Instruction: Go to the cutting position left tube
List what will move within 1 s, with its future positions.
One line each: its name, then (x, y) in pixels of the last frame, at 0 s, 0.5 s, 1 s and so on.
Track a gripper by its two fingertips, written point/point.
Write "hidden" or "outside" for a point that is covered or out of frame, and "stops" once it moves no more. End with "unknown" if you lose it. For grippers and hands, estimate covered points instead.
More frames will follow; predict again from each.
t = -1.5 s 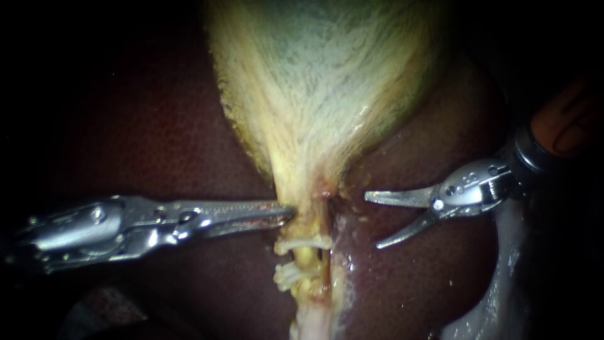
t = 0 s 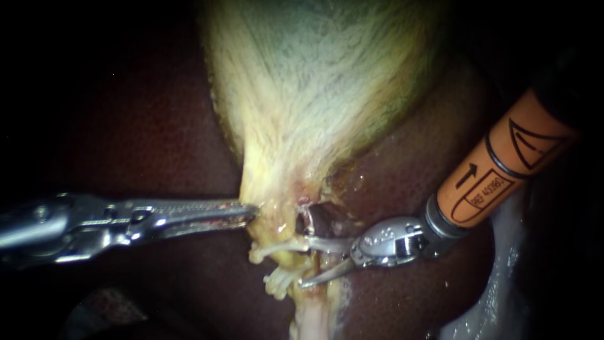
right gripper: (293, 240)/(300, 285) (266, 251)/(272, 300) (237, 254)/(242, 297)

